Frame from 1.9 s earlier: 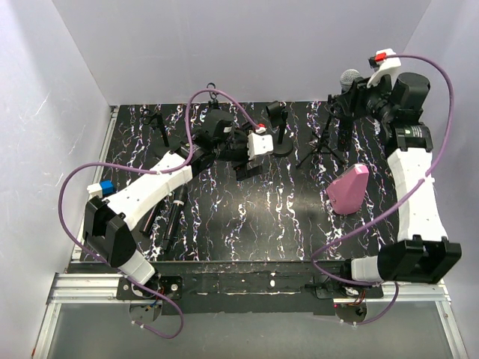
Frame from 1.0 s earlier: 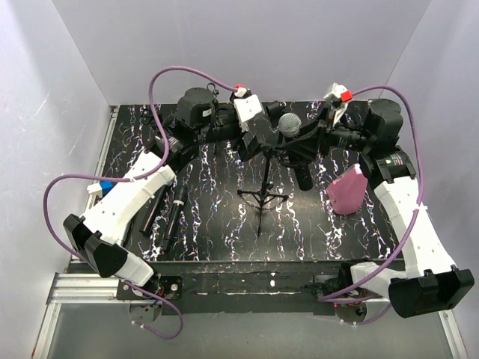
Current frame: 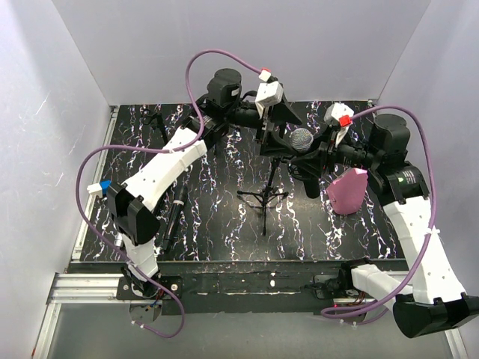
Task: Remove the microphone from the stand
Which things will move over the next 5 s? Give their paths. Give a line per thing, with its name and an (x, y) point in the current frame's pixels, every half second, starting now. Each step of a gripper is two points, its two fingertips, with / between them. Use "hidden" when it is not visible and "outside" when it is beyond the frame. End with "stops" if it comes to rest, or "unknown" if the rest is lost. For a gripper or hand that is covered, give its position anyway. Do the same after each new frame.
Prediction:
black microphone with silver mesh head: (307, 164) (311, 166) (316, 169) (327, 174) (328, 175) (320, 163) (315, 155) (310, 142) (304, 128) (304, 131) (303, 134)
black tripod stand with ring shock mount: (278, 184) (281, 185) (283, 186) (290, 190) (291, 191) (286, 185) (283, 180) (290, 177) stops
robot's left gripper: (302, 126)/(297, 153) (311, 126)/(302, 154) (323, 132)/(314, 159) (328, 133)/(319, 160) (323, 139)/(317, 165) (290, 127)/(287, 153) (290, 153)/(287, 168) (291, 160)/(289, 167) (289, 156)/(288, 164) stops
robot's right gripper: (291, 161)/(298, 146) (294, 163)/(303, 146) (296, 167)/(307, 151) (305, 166)/(321, 152) (305, 167)/(318, 154) (296, 151)/(306, 141) (289, 147)/(297, 135) (279, 139)/(287, 126) (270, 120)/(277, 107) (270, 125)/(277, 110) (287, 136)/(297, 119)

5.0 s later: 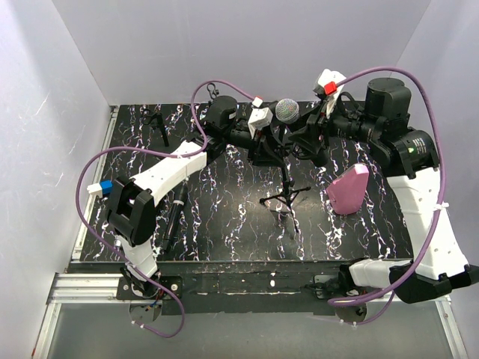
black microphone with silver mesh head: (302, 134) (299, 132) (289, 112) (276, 75) (286, 70) (312, 89) (316, 123) (314, 137) (312, 143) (306, 145) (302, 147)
black tripod stand with ring shock mount: (292, 176) (291, 175) (290, 172) (290, 171) (282, 172) (269, 173) (268, 178) stops
robot's left gripper: (286, 157)/(285, 164) (285, 155)/(283, 163) (283, 153)/(282, 161) (285, 154)/(284, 162) (281, 153)/(280, 161) (265, 159)/(265, 162) (260, 148)/(261, 168) (252, 136)/(258, 161) (248, 132)/(255, 157) (253, 140)/(256, 166) (257, 148)/(257, 173)
robot's right gripper: (288, 136)/(298, 119) (286, 130)/(292, 119) (277, 108)/(284, 97) (255, 74)/(261, 61) (297, 40)/(310, 28) (307, 78)/(318, 74) (312, 112)/(322, 112) (310, 130)/(319, 130) (306, 132)/(318, 133) (305, 125)/(319, 127) (306, 145)/(320, 148)

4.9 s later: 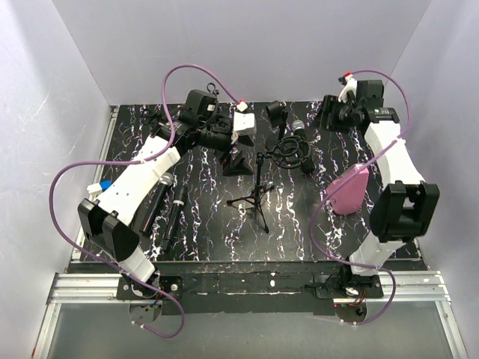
black tripod stand with ring shock mount: (267, 179) (267, 179) (269, 179) (271, 180) (272, 180) (272, 181) (269, 179) (266, 174) (264, 171) stops
robot's left gripper: (254, 147)/(254, 173) (264, 155)/(264, 169) (265, 155)/(265, 162) (265, 148)/(266, 153) (271, 154)/(272, 160) (269, 156)/(270, 162) (268, 156)/(269, 162) (263, 147)/(266, 152) (250, 140)/(253, 144) stops
robot's right gripper: (310, 126)/(324, 128) (303, 172)/(316, 174) (283, 177)/(291, 181) (271, 176)/(277, 180) (265, 179)/(269, 182) (267, 187)/(270, 191) (269, 192)/(269, 193) (269, 187)/(270, 186) (266, 187)/(266, 181) (270, 188)/(277, 167) (267, 180)/(276, 177)

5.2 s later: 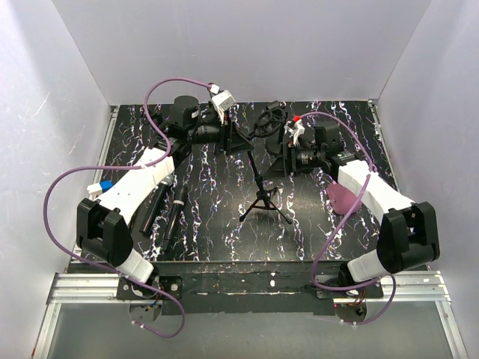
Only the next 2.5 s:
black tripod stand with ring shock mount: (264, 170) (264, 170) (264, 170) (263, 169) (257, 164) (251, 159)
robot's right gripper: (263, 175)/(271, 173) (275, 179)/(285, 179) (267, 166)/(274, 166) (264, 174)/(272, 173) (269, 180)/(278, 178) (290, 152)/(303, 149)

